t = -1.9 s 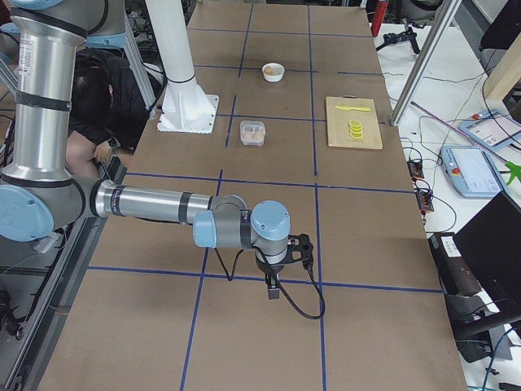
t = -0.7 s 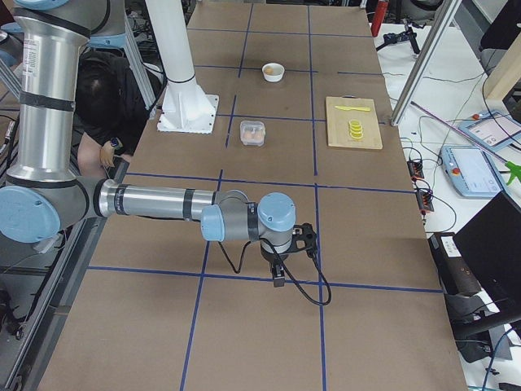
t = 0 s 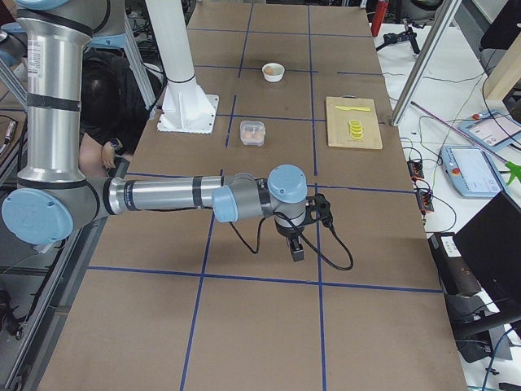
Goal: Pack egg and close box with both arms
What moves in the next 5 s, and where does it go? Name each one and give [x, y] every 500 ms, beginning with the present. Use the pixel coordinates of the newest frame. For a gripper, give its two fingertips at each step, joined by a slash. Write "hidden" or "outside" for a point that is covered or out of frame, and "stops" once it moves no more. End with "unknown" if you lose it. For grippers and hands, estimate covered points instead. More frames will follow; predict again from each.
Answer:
robot's left gripper: outside outside/[305, 1] [306, 20]/[295, 25] [296, 39]/[284, 43] [283, 53]/[274, 56] [277, 62]/[268, 65] [275, 67]/[268, 69] [275, 69]/[267, 72] [273, 72]/[265, 74] stops

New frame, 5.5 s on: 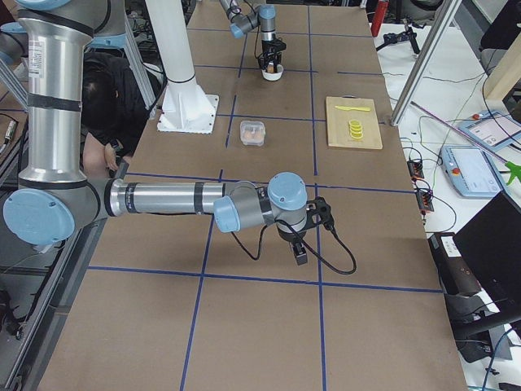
brown egg: [270, 69] [270, 69] [270, 69] [272, 67] [273, 66] [277, 64] [282, 63] [287, 62] [273, 81] [257, 103] [253, 110]
robot's left gripper: [274, 74]/[265, 77] [274, 71]/[265, 75] [274, 71]/[264, 75] [274, 71]/[264, 75] [274, 70]/[266, 73] [286, 66]/[277, 69] [293, 63]/[285, 66] [292, 64]/[287, 64] [272, 85]/[270, 81] [258, 108]/[257, 104] [256, 119]/[256, 115]

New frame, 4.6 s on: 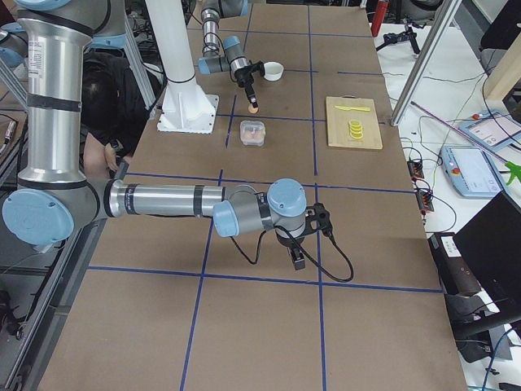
brown egg: [253, 108] [253, 111] [253, 114] [252, 116] [250, 127] stops
robot's left gripper: [257, 112]/[256, 109] [256, 119]/[256, 116] [256, 120]/[256, 117] [256, 120]/[256, 117] [255, 119]/[255, 116] [258, 115]/[255, 112] [275, 94]/[270, 96] [313, 49]/[307, 59] [319, 15]/[317, 24] outside/[308, 3] outside

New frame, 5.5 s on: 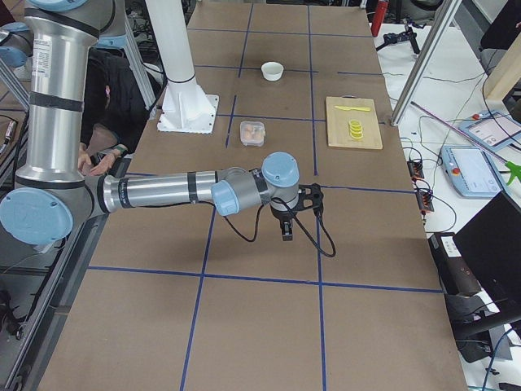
robot's right gripper: [285, 215]/[288, 237] [275, 188]/[274, 195] [270, 145]/[270, 147] [266, 112]/[265, 114] [266, 102]/[266, 104] [261, 127]/[260, 129] [248, 134]/[248, 136] [251, 120]/[251, 122] [257, 126]/[256, 128] [265, 160]/[265, 165] [276, 217]/[277, 224]

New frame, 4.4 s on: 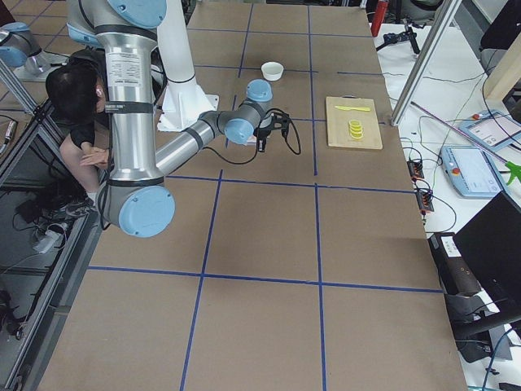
robot's right gripper: [262, 149]/[262, 152] [274, 201]/[275, 207] [275, 250]/[276, 260] [272, 261]/[274, 289] [270, 268]/[270, 297] [276, 264]/[277, 293] [275, 265]/[278, 294] [269, 272]/[272, 301] stops

